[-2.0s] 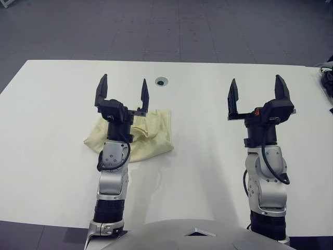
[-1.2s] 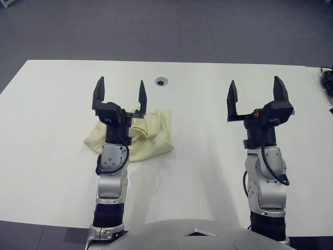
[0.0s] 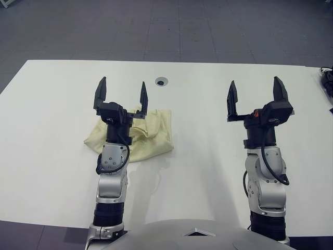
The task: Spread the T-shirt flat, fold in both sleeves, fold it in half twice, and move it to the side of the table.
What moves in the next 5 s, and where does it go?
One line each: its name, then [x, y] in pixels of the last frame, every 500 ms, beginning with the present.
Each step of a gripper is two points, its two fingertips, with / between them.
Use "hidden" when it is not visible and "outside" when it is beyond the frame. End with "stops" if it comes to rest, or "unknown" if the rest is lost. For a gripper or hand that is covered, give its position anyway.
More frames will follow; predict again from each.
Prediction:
left gripper: [105, 77]/[144, 81] [104, 78]/[143, 82] [105, 77]/[143, 82] [107, 75]/[145, 81] [108, 74]/[147, 80] [106, 73]/[146, 80] [105, 73]/[146, 80] [104, 72]/[146, 79] [104, 72]/[146, 79] [85, 72]/[121, 85] [75, 75]/[105, 93]

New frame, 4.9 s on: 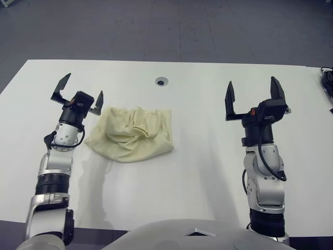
pale yellow T-shirt: [133, 134] [144, 138] [156, 143] [174, 159] [186, 171] [187, 173] stops
left gripper: [71, 73]/[102, 91] [91, 86]/[117, 104] [112, 98]/[132, 117] [130, 117]/[150, 136] [136, 130]/[158, 146] [126, 117]/[150, 134] [165, 131]/[170, 159] [180, 145]/[179, 172] [178, 161]/[173, 187] [178, 166]/[168, 194] [176, 167]/[165, 193]
right gripper: [231, 81]/[272, 77] [228, 80]/[270, 76] [226, 80]/[267, 75] [225, 78]/[266, 73] [226, 77]/[268, 72] [226, 75]/[268, 71] [224, 73]/[266, 67] [219, 73]/[261, 66] stops

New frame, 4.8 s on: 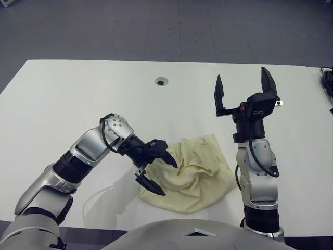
left gripper: [177, 168]/[165, 195] [174, 166]/[164, 191] [171, 165]/[162, 187] [170, 164]/[161, 188] [167, 169]/[163, 183] [166, 170]/[165, 180] [165, 169]/[166, 178] [165, 171]/[167, 177] stops
right gripper: [219, 74]/[262, 67] [219, 74]/[262, 67] [219, 74]/[262, 67] [220, 73]/[263, 66] [220, 72]/[264, 65] [217, 80]/[259, 67] [215, 88]/[253, 69] [213, 118]/[240, 93] [211, 166]/[221, 136] [211, 181]/[211, 155] [214, 174]/[212, 156]

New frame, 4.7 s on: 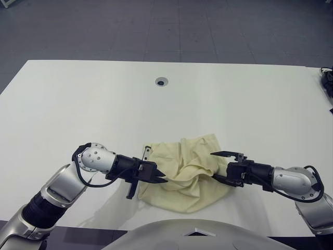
pale yellow T-shirt: [187, 174] [187, 174] [187, 174] [190, 176] [188, 179] [194, 161] [198, 121] [196, 98] [190, 118] [184, 155] [183, 166]
left gripper: [166, 176]/[168, 181] [164, 170]/[167, 176] [162, 165]/[165, 170] [162, 179]/[164, 185] [164, 201]/[166, 206] [167, 172]/[169, 177] [171, 126]/[172, 129] [169, 98]/[170, 102] [153, 147]/[155, 151] [154, 199]/[156, 203] [158, 209]/[159, 216]
right gripper: [211, 176]/[210, 154] [216, 173]/[214, 158] [221, 171]/[217, 163] [241, 204]/[236, 197] [229, 211]/[226, 206] [208, 188]/[208, 183] [204, 143]/[205, 139] [211, 109]/[210, 104] [229, 145]/[227, 141] [240, 199]/[237, 194] [246, 214]/[242, 207]

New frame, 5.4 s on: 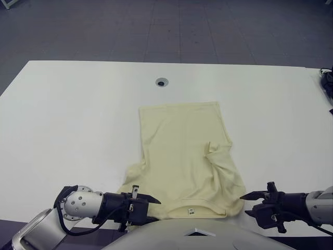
pale yellow T-shirt: [181, 168] [181, 168] [183, 168] [186, 169] [188, 170] [188, 170] [188, 168] [187, 166] [186, 161] [191, 154] [194, 151]
left gripper: [161, 203]/[159, 220] [159, 144]/[170, 166] [159, 120]/[174, 143] [159, 119]/[173, 141] [158, 118]/[172, 139] [162, 116]/[177, 137] [149, 101]/[169, 120] [124, 79]/[151, 94] [109, 67]/[141, 81] [111, 71]/[141, 88] [114, 92]/[138, 114]
right gripper: [245, 211]/[239, 198] [236, 184]/[236, 159] [242, 181]/[242, 150] [258, 194]/[255, 162] [263, 196]/[260, 163] [245, 169]/[250, 135] [218, 145]/[227, 115] [192, 136]/[201, 109] [177, 127]/[185, 103] [183, 122]/[193, 99] [214, 112]/[234, 86]

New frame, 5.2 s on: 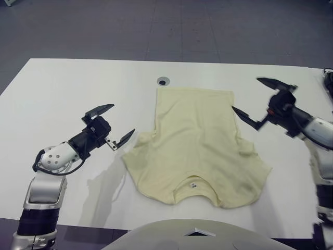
left gripper: [114, 105]/[135, 129] [110, 136]/[119, 164] [121, 139]/[124, 165] [124, 145]/[125, 161] [123, 152]/[123, 160] [126, 152]/[125, 155] [141, 146]/[140, 149] [166, 151]/[165, 155] [180, 158]/[179, 162] [182, 141]/[184, 150] [168, 105]/[177, 121]
right gripper: [232, 106]/[257, 79] [250, 129]/[276, 108] [242, 98]/[278, 89] [239, 96]/[275, 88] [237, 97]/[272, 88] [236, 97]/[271, 88] [236, 98]/[272, 89] [234, 99]/[271, 90] [230, 99]/[266, 90] [230, 100]/[265, 91] [236, 99]/[272, 91]

